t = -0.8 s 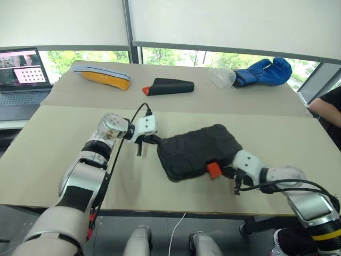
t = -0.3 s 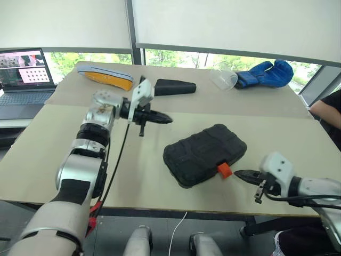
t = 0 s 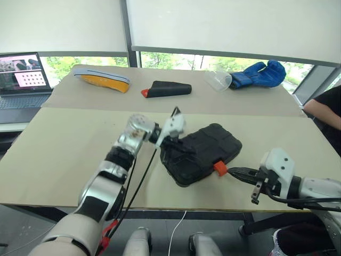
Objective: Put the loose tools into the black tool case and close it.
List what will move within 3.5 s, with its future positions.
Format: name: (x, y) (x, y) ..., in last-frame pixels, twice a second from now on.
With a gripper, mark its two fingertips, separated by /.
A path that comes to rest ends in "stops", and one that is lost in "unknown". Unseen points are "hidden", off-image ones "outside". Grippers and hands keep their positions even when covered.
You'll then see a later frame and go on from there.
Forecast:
black tool case with orange latch: (201, 155) (198, 155) (198, 155) (198, 155) (199, 156) (196, 154) (195, 152) (191, 152)
left gripper: (196, 153)/(196, 151) (197, 157)/(197, 155) (197, 157)/(197, 155) (197, 157)/(197, 155) (200, 158)/(200, 156) (205, 157)/(205, 156) (208, 158)/(208, 157) (169, 151)/(169, 140)
right gripper: (227, 171)/(228, 170) (221, 173)/(221, 172) (217, 174)/(218, 173) (216, 175)/(216, 173) (218, 176)/(219, 174) (213, 173)/(213, 171) (209, 163)/(210, 161) (232, 171)/(238, 161)

